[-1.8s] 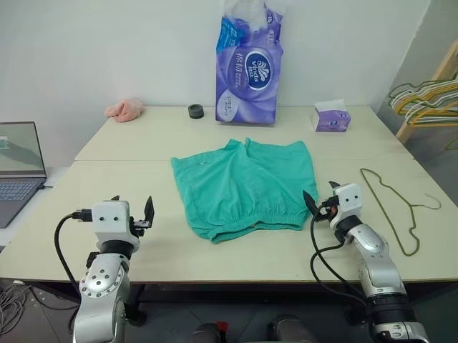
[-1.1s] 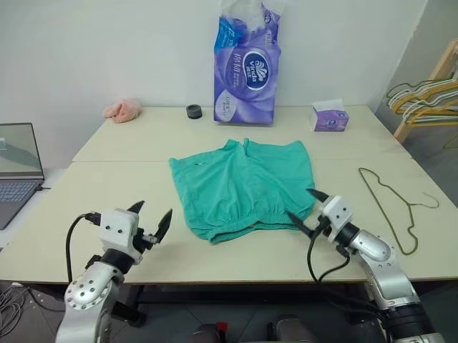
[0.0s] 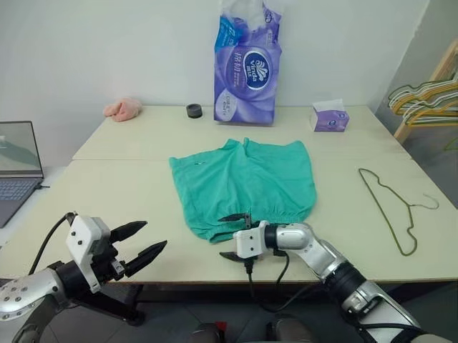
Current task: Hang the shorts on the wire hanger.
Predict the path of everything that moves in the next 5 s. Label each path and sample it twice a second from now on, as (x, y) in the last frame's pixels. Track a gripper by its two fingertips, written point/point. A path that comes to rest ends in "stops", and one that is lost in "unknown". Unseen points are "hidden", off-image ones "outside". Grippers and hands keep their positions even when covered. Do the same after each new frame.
green shorts: (244, 188) (244, 188) (254, 195) (269, 192) (273, 188) (268, 187) (264, 185) (263, 185) (263, 185) (263, 184) (254, 177)
green wire hanger: (396, 209) (396, 209) (398, 208) (393, 204) (388, 200) (383, 197) (376, 193) (375, 192) (375, 191) (376, 190) (366, 184)
left gripper: (147, 222)/(167, 241) (140, 219)/(161, 235) (148, 216)/(168, 233) (167, 217)/(184, 236) (178, 213)/(194, 234) (187, 207)/(202, 228) (190, 208)/(205, 229) (192, 202)/(204, 226) (193, 195)/(203, 222) (195, 188)/(203, 217) (190, 198)/(192, 209)
right gripper: (218, 220)/(219, 254) (216, 227)/(217, 237) (254, 245)/(256, 250) (297, 239)/(299, 243) (314, 230)/(318, 239) (316, 222)/(326, 249) (298, 222)/(301, 242) (294, 224)/(296, 240) (294, 228)/(295, 239) (294, 231)/(295, 239) (285, 195)/(287, 200)

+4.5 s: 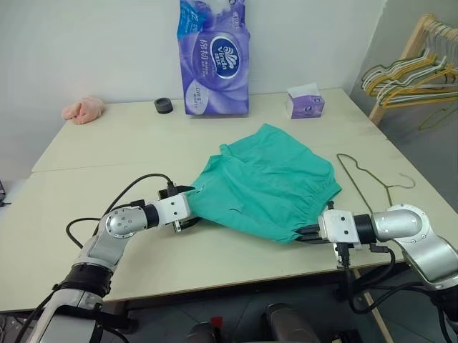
green shorts: (263, 184) (254, 177) (241, 174) (238, 189) (238, 184) (236, 195) (234, 206) (236, 218) (239, 227) (241, 237) (245, 238)
green wire hanger: (376, 190) (366, 184) (362, 181) (365, 182) (366, 181) (366, 183) (367, 184) (368, 185) (369, 185) (370, 186) (363, 182)
left gripper: (195, 188)/(203, 217) (190, 198)/(192, 209) (179, 204)/(179, 208) (191, 224)/(191, 228) (199, 218)/(199, 222) (188, 243)/(188, 247) (177, 267)/(177, 272) (180, 284)/(177, 293) (187, 288)/(179, 306) (194, 293)/(181, 319) (205, 247)/(201, 290)
right gripper: (294, 231)/(295, 239) (285, 195)/(287, 200) (275, 176)/(277, 180) (291, 200)/(293, 204) (287, 192)/(289, 196) (288, 214)/(290, 219) (289, 236)/(290, 241) (289, 238)/(292, 251) (286, 219)/(291, 244) (283, 199)/(290, 237) (303, 167)/(294, 196)

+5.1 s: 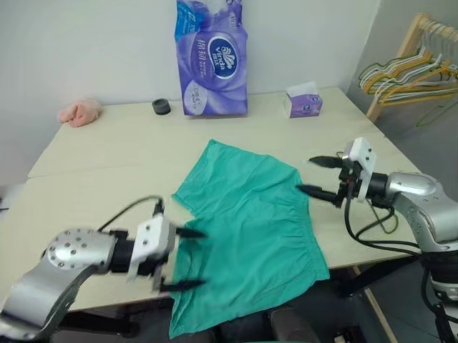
green shorts: (246, 238) (236, 238) (230, 240) stops
green wire hanger: (361, 182) (356, 179) (356, 179) (350, 177) (315, 155) (256, 158) (232, 164) (230, 167) (231, 170) (244, 186) (246, 191)
left gripper: (208, 235)/(206, 282) (215, 199)/(222, 237) (228, 188)/(233, 226) (212, 173)/(222, 205) (184, 149)/(202, 174) (186, 165)/(199, 187) (198, 189)/(205, 212) (203, 201)/(204, 204) (200, 203)/(201, 207) (204, 207)/(205, 210) (203, 209)/(205, 213)
right gripper: (308, 160)/(296, 186) (375, 176)/(363, 182) (369, 180)/(359, 185) (361, 182)/(355, 187) (330, 146)/(328, 149) (273, 140)/(272, 144) (250, 146)/(250, 149) (248, 149)/(248, 153) (262, 156)/(260, 185) (273, 172)/(273, 207) (275, 194)/(275, 205)

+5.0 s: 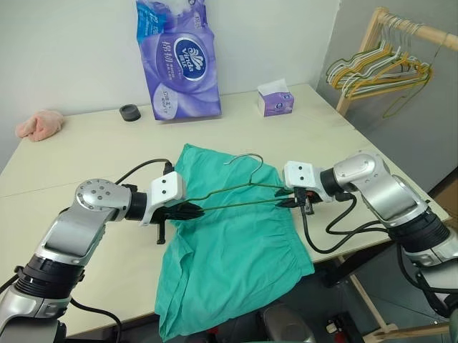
green wire hanger: (246, 191) (247, 189) (288, 183) (339, 212) (341, 221) (344, 219) (336, 219) (343, 224) (331, 224) (314, 216) (294, 199)
left gripper: (203, 209)/(205, 213) (207, 202)/(208, 209) (175, 156)/(185, 167) (195, 199)/(199, 215) (199, 199)/(202, 215) (203, 202)/(205, 219) (203, 202)/(205, 219) (203, 203)/(205, 220) (202, 203)/(205, 221) (197, 193)/(203, 211) (189, 168)/(201, 190)
right gripper: (275, 194)/(275, 205) (279, 204)/(278, 207) (312, 211)/(311, 214) (348, 253)/(347, 257) (348, 263)/(348, 267) (348, 260)/(347, 264) (339, 260)/(338, 264) (343, 265)/(342, 268) (333, 264)/(333, 268) (319, 255)/(318, 258) (302, 236)/(301, 239)

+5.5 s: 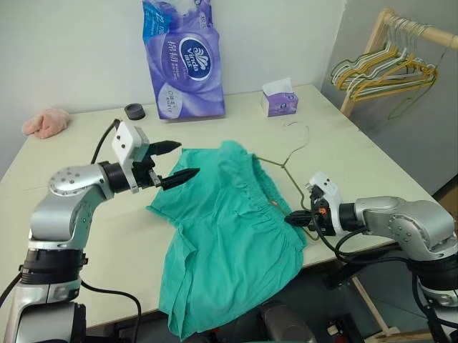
green shorts: (226, 237) (222, 241) (220, 247) (218, 246) (217, 246) (217, 246) (220, 245) (233, 243) (241, 240) (240, 237) (250, 229)
green wire hanger: (275, 182) (259, 188) (249, 195) (251, 192) (252, 193) (251, 191) (250, 191) (248, 190) (242, 193) (240, 196) (243, 197)
left gripper: (181, 144)/(200, 169) (199, 153)/(208, 184) (213, 177)/(213, 210) (215, 197)/(216, 205) (215, 202)/(216, 204) (213, 203)/(214, 205) (210, 203)/(212, 205) (207, 206)/(208, 208) (198, 209)/(199, 211) (195, 208)/(196, 210) (202, 206)/(203, 209)
right gripper: (285, 217)/(284, 220) (280, 217)/(279, 220) (276, 217)/(276, 220) (282, 209)/(280, 214) (293, 205)/(292, 224) (328, 211)/(318, 238) (294, 229)/(280, 249) (301, 220)/(294, 230) (307, 212)/(305, 215) (305, 214)/(301, 219) (289, 199)/(286, 206)

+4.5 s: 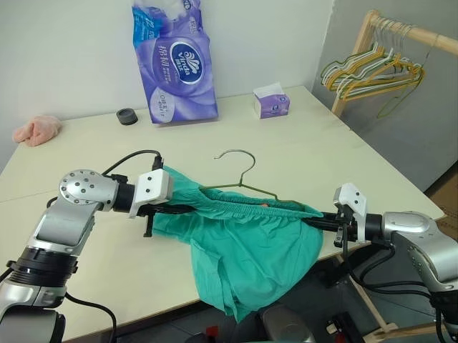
green shorts: (240, 237) (250, 229) (254, 227) (254, 228) (254, 229) (254, 229) (255, 228) (256, 229) (259, 228) stops
green wire hanger: (240, 196) (243, 197) (247, 201) (247, 202) (248, 202) (247, 196) (253, 196) (257, 197) (264, 199) stops
left gripper: (195, 208)/(196, 210) (202, 206)/(203, 209) (206, 212)/(208, 214) (207, 213)/(209, 215) (209, 213)/(210, 216) (214, 207)/(213, 211) (189, 178)/(197, 205) (199, 183)/(198, 201) (194, 186)/(196, 192) (193, 178)/(199, 195) (191, 170)/(202, 198)
right gripper: (305, 214)/(301, 219) (289, 199)/(286, 206) (283, 193)/(286, 215) (286, 196)/(286, 225) (279, 216)/(278, 220) (280, 212)/(279, 217) (287, 214)/(286, 218) (290, 218)/(289, 222) (294, 223)/(293, 227) stops

